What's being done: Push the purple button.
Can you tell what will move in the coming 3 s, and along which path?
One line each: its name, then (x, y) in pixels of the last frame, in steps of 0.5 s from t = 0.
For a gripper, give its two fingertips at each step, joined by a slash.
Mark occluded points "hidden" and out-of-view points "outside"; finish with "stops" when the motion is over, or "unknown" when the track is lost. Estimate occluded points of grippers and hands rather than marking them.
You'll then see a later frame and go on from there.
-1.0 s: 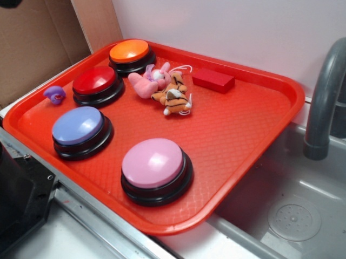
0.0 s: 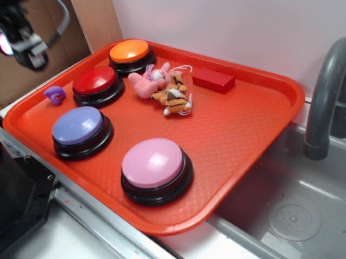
robot's right gripper: (25, 55)/(47, 69) (69, 95)/(89, 116) (74, 114)/(95, 133) (54, 84)/(75, 103) (42, 56)/(58, 74) (30, 49)/(45, 66) (15, 37)/(32, 55)

